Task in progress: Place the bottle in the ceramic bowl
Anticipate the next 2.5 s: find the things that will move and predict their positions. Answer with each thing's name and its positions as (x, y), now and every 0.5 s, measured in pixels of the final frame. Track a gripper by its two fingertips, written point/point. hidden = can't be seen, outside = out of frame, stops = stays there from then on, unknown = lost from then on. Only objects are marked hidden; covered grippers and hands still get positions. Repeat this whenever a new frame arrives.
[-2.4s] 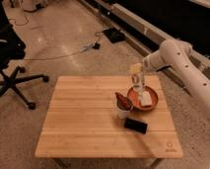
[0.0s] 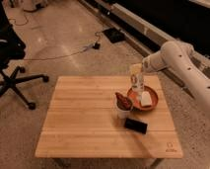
robot's right gripper: (136, 71)/(130, 73) (136, 71)/(130, 73) (135, 72)/(133, 73) (136, 73)/(131, 75) (142, 72)/(127, 76) (142, 73)/(128, 77)

